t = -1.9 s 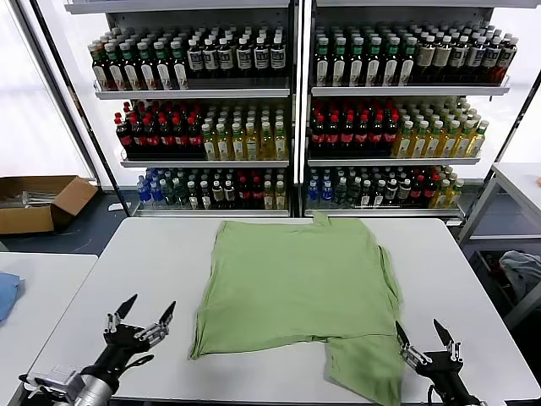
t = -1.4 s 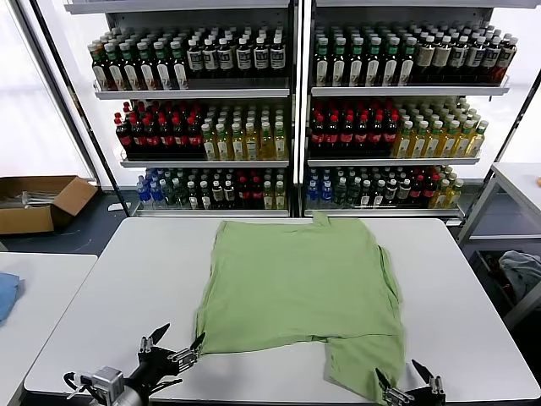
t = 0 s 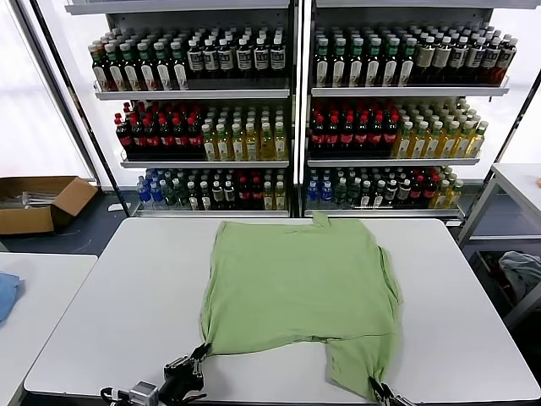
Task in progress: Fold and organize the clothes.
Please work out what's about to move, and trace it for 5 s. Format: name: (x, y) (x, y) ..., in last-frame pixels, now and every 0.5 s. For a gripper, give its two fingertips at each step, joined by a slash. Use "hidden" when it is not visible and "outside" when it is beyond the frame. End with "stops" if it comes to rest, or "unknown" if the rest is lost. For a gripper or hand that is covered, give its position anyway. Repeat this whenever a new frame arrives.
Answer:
green polo shirt: (303, 293) (299, 297) (296, 298) (294, 282) (290, 277) (289, 277) (290, 277) (290, 277) (290, 279) (289, 286) (286, 302)
robot's left gripper: (208, 346)/(209, 347) (196, 336)/(198, 337) (185, 320)/(187, 321) (188, 296)/(190, 297) (188, 283)/(191, 283) (174, 289)/(196, 292) (175, 297)/(206, 300) (188, 298)/(207, 301) (194, 304)/(197, 304) (188, 312)/(190, 313) (176, 337)/(178, 338)
robot's right gripper: (371, 378)/(368, 378) (372, 367)/(369, 368) (376, 336)/(374, 337) (380, 291)/(378, 292) (366, 273)/(358, 274) (384, 276)/(357, 278) (386, 315)/(355, 317) (377, 327)/(364, 328) (376, 329)/(373, 329) (376, 333)/(374, 333) (379, 354)/(377, 354)

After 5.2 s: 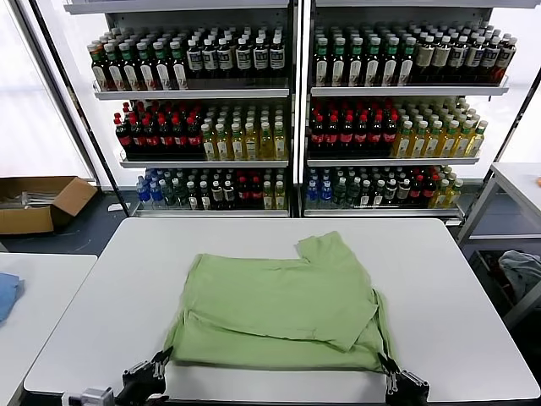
green polo shirt: (284, 310) (281, 315) (281, 315) (281, 315) (281, 315) (281, 315) (281, 315) (282, 317) (284, 326) (285, 334) (287, 341)
robot's left gripper: (169, 350)/(171, 351) (151, 339)/(172, 342) (163, 294)/(195, 306) (181, 262)/(207, 272) (185, 254)/(209, 262) (188, 258)/(212, 265) (200, 264)/(210, 267) (209, 262)/(211, 263) (211, 256)/(212, 256) (197, 274)/(199, 275) (197, 316)/(199, 317)
robot's right gripper: (380, 362)/(377, 363) (389, 333)/(368, 338) (391, 276)/(361, 286) (371, 249)/(347, 257) (351, 244)/(328, 250) (338, 249)/(324, 253) (328, 253)/(326, 253) (335, 239)/(333, 240) (350, 241)/(348, 242) (367, 283)/(365, 284) (379, 326)/(376, 327)

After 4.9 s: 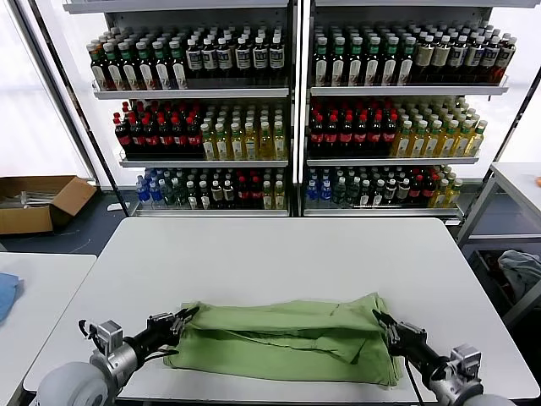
green polo shirt: (287, 341) (288, 343) (290, 344) (291, 345) (278, 342) (244, 333) (211, 324) (208, 324) (219, 327) (217, 329) (216, 331)
robot's left gripper: (199, 310)/(200, 311) (179, 314)/(193, 321) (163, 319)/(195, 327) (176, 334)/(195, 338) (185, 331)/(187, 331) (100, 284)/(102, 284) (115, 266)/(117, 266) (183, 278)/(185, 279) (224, 308)/(226, 309) (235, 316)/(254, 323) (171, 291)/(203, 298)
robot's right gripper: (376, 322)/(374, 323) (425, 308)/(406, 310) (487, 303)/(446, 304) (505, 304)/(462, 303) (508, 303)/(464, 303) (498, 298)/(455, 299) (495, 297)/(452, 298) (493, 303)/(450, 303) (488, 305)/(445, 305) (481, 307)/(439, 307) (478, 311)/(436, 312)

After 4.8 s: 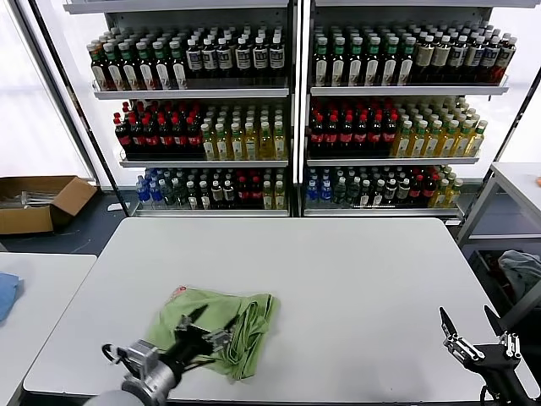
green polo shirt: (216, 331) (216, 331) (218, 331) (220, 331) (218, 329) (163, 318) (73, 302) (85, 301) (150, 311) (172, 315) (195, 318)
robot's left gripper: (204, 303)/(234, 312) (148, 290)/(180, 293) (157, 307)/(188, 307) (169, 313)/(198, 313) (174, 310)/(185, 310) (125, 297)/(127, 296) (24, 274)/(27, 273) (71, 269)/(74, 269) (193, 302)/(195, 302) (256, 314)/(259, 314) (255, 296)/(276, 292)
robot's right gripper: (480, 311)/(438, 311) (478, 312)/(436, 313) (479, 316)/(437, 316) (481, 318)/(438, 318) (482, 317)/(439, 316) (479, 315)/(436, 314) (475, 313)/(434, 312) (475, 314)/(433, 313) (475, 318)/(434, 316) (450, 316)/(410, 317) (382, 312)/(347, 316)

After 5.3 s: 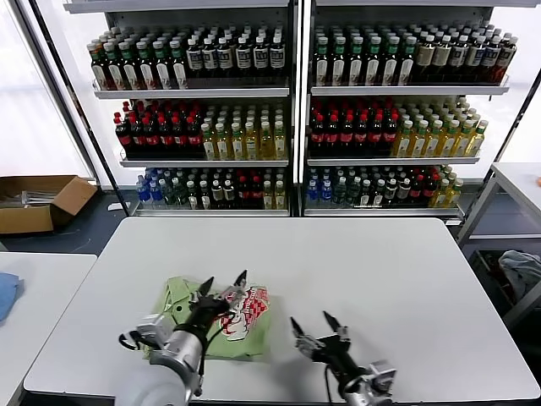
green polo shirt: (209, 320) (205, 321) (215, 322) (247, 324) (278, 326) (291, 327) (291, 327) (287, 328) stops
robot's left gripper: (215, 277)/(245, 271) (179, 275)/(210, 266) (175, 283)/(207, 272) (176, 284)/(208, 274) (174, 291)/(206, 281) (173, 291)/(205, 281) (172, 294)/(204, 284) (172, 294)/(204, 284) stops
robot's right gripper: (315, 317)/(284, 322) (262, 325)/(237, 327) (248, 330)/(240, 331) (280, 330)/(277, 331) (342, 323)/(333, 326) (365, 302)/(334, 309) (338, 310)/(305, 316) (329, 311)/(296, 314) (316, 298)/(283, 301) (317, 298)/(284, 301) (331, 295)/(297, 299)

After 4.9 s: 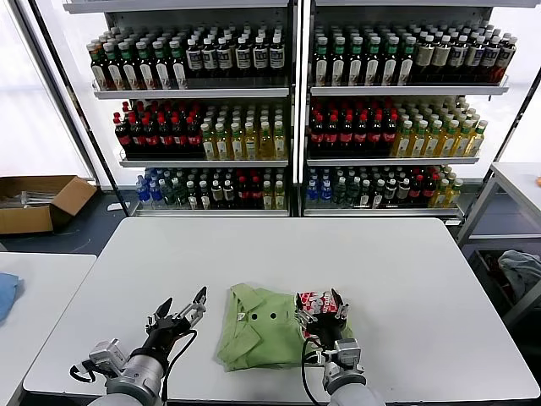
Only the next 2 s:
robot's left gripper: (174, 298)/(206, 287) (171, 298)/(203, 287) (162, 294)/(194, 285) (147, 285)/(182, 281) (143, 281)/(179, 280)
robot's right gripper: (331, 293)/(297, 296) (337, 305)/(304, 309) (363, 281)/(327, 284) (404, 295)/(367, 298) (407, 305)/(370, 309)

